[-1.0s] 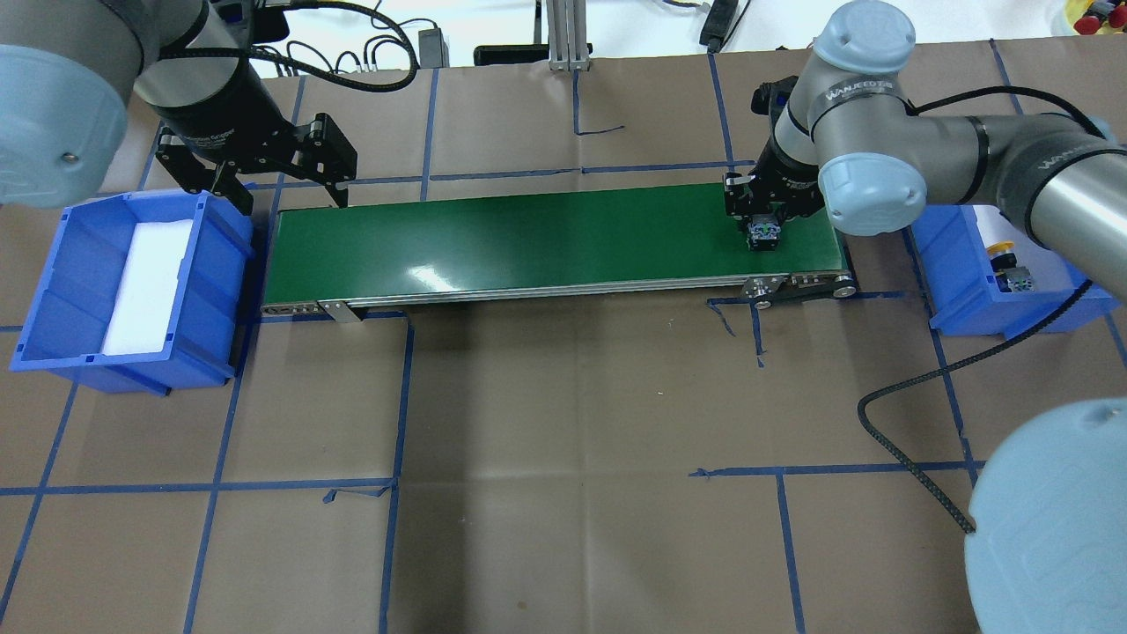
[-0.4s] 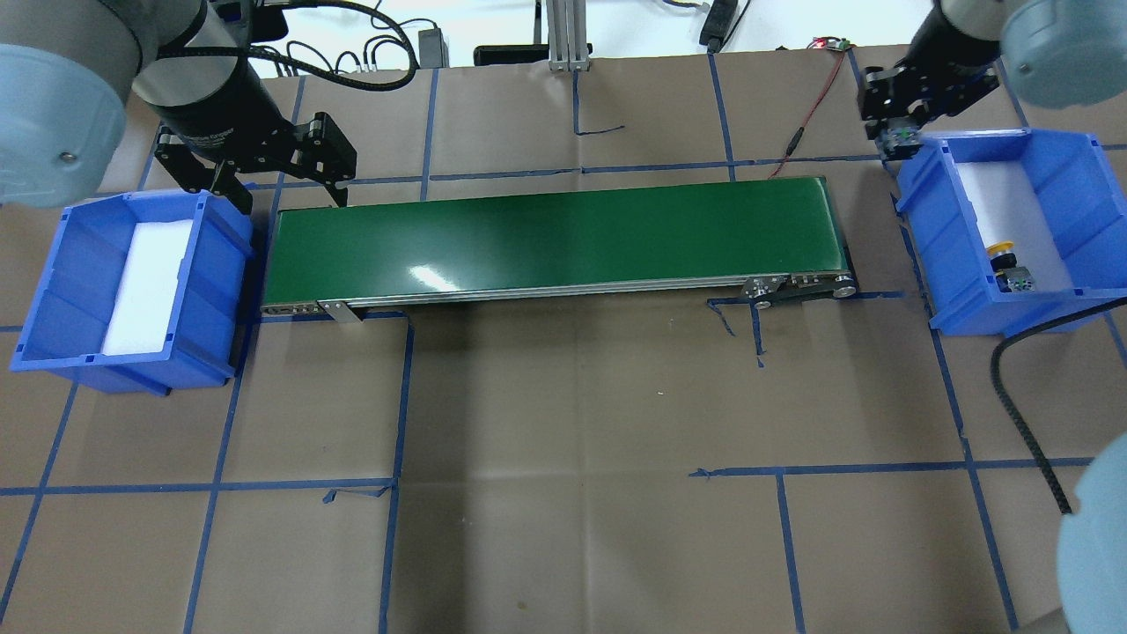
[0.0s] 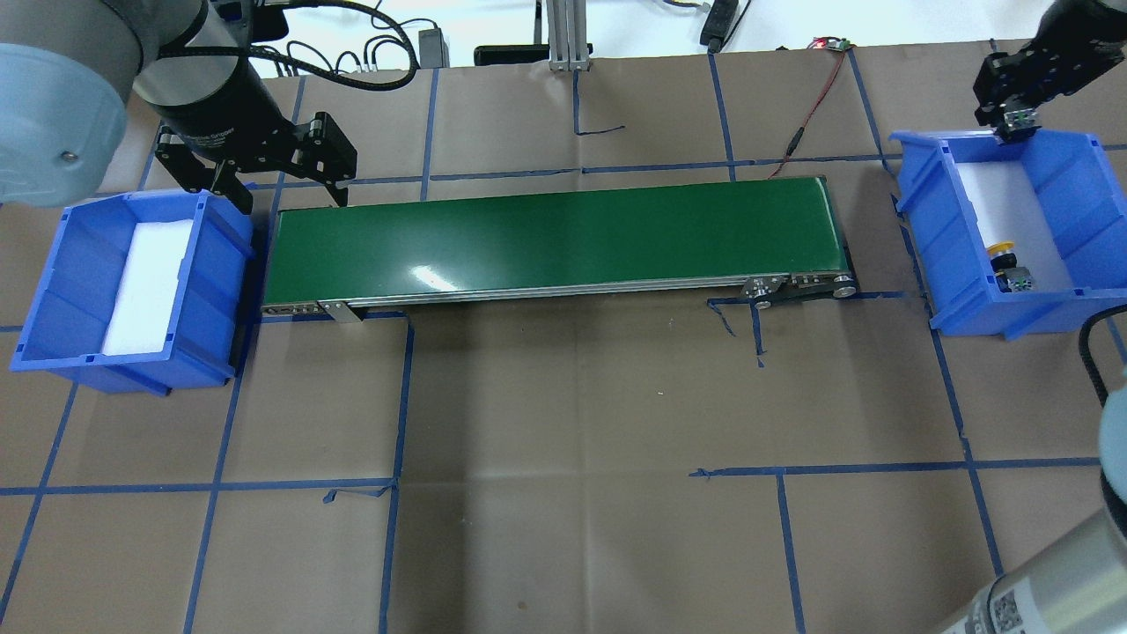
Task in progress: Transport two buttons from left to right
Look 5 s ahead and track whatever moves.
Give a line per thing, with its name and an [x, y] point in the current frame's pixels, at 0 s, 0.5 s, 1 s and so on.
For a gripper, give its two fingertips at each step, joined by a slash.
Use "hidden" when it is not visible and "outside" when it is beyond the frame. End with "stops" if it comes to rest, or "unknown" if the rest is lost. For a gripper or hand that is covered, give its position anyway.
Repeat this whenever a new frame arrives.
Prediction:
red-capped push button: [1014, 118] [1027, 159] [1010, 189] [989, 204] stops
robot's right gripper: [995, 119]/[1027, 114] [1007, 155]/[1037, 150] [989, 190]/[1017, 186] [974, 202]/[1003, 199] [975, 175]/[1036, 166] [1011, 129]/[1083, 116] [959, 117]/[1043, 112] [793, 137]/[884, 134] [757, 173]/[850, 167] [765, 214]/[860, 208] [766, 216]/[860, 210]

